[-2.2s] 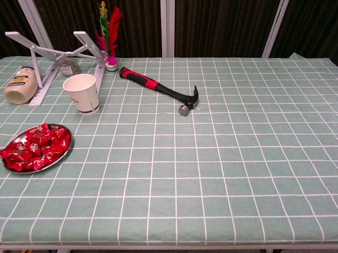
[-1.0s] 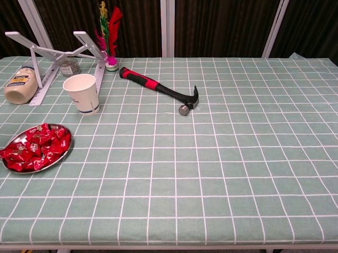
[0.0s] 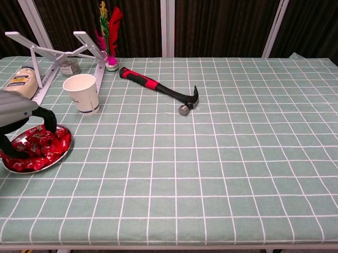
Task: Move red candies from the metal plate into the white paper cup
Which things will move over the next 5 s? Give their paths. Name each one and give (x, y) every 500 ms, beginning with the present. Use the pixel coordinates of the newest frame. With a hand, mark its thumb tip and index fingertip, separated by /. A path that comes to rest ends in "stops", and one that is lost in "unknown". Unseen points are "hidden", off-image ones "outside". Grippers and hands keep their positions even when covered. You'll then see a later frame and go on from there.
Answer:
red wrapped candy: (49, 147) (49, 147) (51, 139) (52, 122) (71, 85) (80, 78) (81, 80) hidden hidden hidden hidden
red wrapped candy: (40, 135) (40, 135) (38, 129) (34, 113) (52, 74) (63, 66) (67, 68) (71, 69) hidden hidden hidden
left robot hand: (28, 155)/(52, 132) (38, 153)/(54, 138) (42, 142)/(53, 132) (43, 122)/(46, 117) (62, 83)/(65, 79) (72, 75)/(75, 71) (77, 77)/(81, 74) (82, 79)/(90, 74) (76, 81)/(92, 65) (53, 82)/(62, 62) (20, 136)/(36, 117)

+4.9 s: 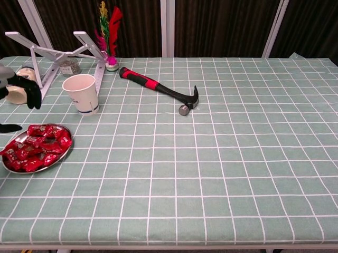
red wrapped candy: (15, 152) (16, 151) (16, 151) (18, 152) (19, 145) (40, 112) (70, 76) (78, 80) (82, 88) stops
red wrapped candy: (30, 151) (30, 151) (31, 151) (35, 152) (39, 152) stops
red wrapped candy: (17, 165) (18, 165) (19, 165) (23, 165) (26, 164) stops
left robot hand: (22, 128)/(37, 108) (12, 154)/(30, 136) (10, 160)/(28, 144) (16, 159)/(29, 146) (18, 151)/(27, 139) (40, 117)/(45, 107) (70, 80)/(74, 70) (75, 80)/(84, 69) (65, 82)/(77, 70) (41, 126)/(55, 111) (43, 152)/(61, 135)

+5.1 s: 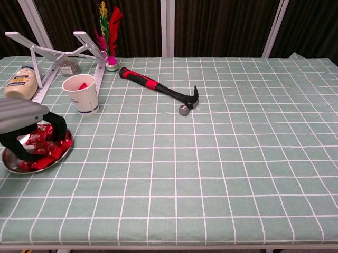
red wrapped candy: (51, 147) (48, 148) (44, 147) (47, 120) (60, 75) (77, 84) (79, 90) stops
red wrapped candy: (37, 129) (36, 130) (33, 132) (32, 132) (32, 132) (32, 132) (32, 132) (32, 132) (31, 133) (30, 134) (27, 131)
red wrapped candy: (40, 152) (36, 151) (30, 150) (28, 151) (27, 151) (27, 151) (27, 151) (27, 151) (29, 152) (33, 152) (36, 152)
left robot hand: (43, 157)/(62, 140) (44, 156)/(59, 144) (42, 153)/(51, 143) (47, 126)/(51, 116) (59, 79)/(62, 71) (64, 82)/(73, 75) (32, 91)/(42, 67) (19, 143)/(37, 121) (25, 146)/(42, 127) (30, 147)/(44, 133) (33, 144)/(40, 135)

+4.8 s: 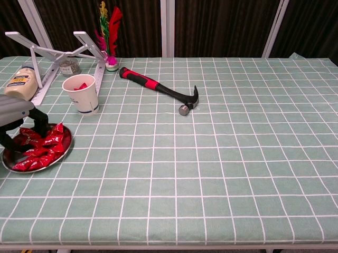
red wrapped candy: (30, 133) (22, 126) (22, 77) (56, 65) (76, 86) stops
red wrapped candy: (35, 142) (34, 135) (39, 89) (68, 75) (86, 82) stops
red wrapped candy: (35, 152) (37, 152) (37, 152) (37, 152) (37, 152) (37, 152) (37, 152) (37, 152) (37, 152) (39, 150) (44, 91)
red wrapped candy: (23, 164) (23, 164) (23, 164) (23, 164) (23, 164) (23, 164) (23, 164) (22, 165) (19, 165) (17, 163) (18, 160)
left robot hand: (32, 147)/(43, 137) (34, 139)/(35, 133) (40, 93)/(39, 87) (69, 79)/(69, 73) (74, 80)/(84, 74) (57, 83)/(65, 69) (39, 140)/(53, 121) (35, 154)/(48, 136) (36, 158)/(44, 144) (38, 155)/(42, 145) (43, 96)/(43, 87)

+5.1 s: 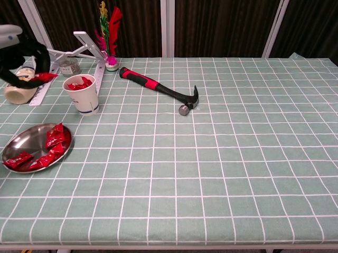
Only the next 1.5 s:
red wrapped candy: (45, 77) (69, 79) (78, 80) (78, 80)
left robot hand: (44, 82)/(44, 74) (65, 79)/(70, 73) (55, 69)/(61, 57) outside

